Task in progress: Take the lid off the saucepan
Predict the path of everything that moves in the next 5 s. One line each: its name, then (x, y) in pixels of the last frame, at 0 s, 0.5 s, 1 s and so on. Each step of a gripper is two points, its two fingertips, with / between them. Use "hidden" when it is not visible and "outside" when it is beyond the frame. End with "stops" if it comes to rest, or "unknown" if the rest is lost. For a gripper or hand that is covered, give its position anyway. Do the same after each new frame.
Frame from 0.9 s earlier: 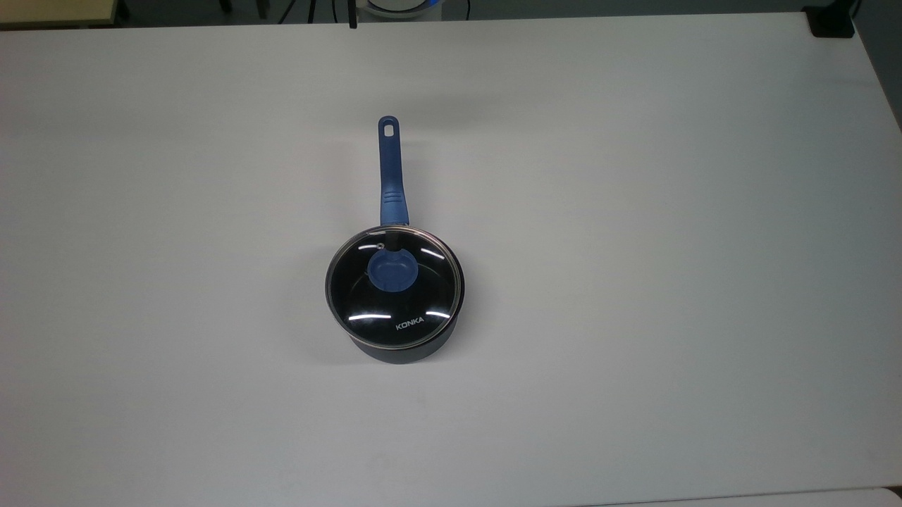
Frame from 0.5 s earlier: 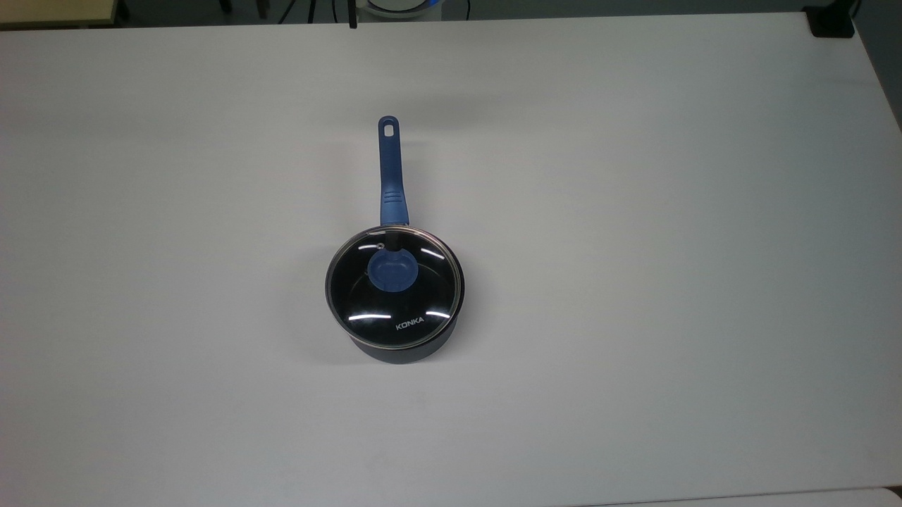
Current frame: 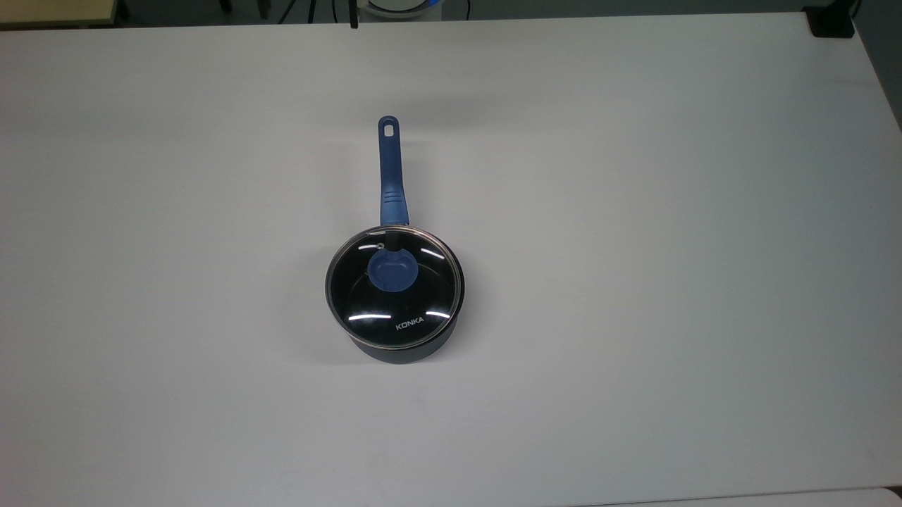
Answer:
glass lid with blue knob: (395, 286) (395, 286) (395, 286) (395, 286) (395, 286) (397, 284) (346, 225) (252, 129) (266, 152) (280, 161) (282, 162)
gripper: (271, 20)/(351, 26) (269, 32)/(349, 36) (273, 150)/(349, 162) (344, 245)/(416, 258) (359, 266)/(429, 279) (381, 274)/(427, 285) (346, 226)/(394, 240) (219, 114)/(267, 116) (249, 151)/(290, 151) (247, 143)/(304, 147) (191, 59)/(264, 71)

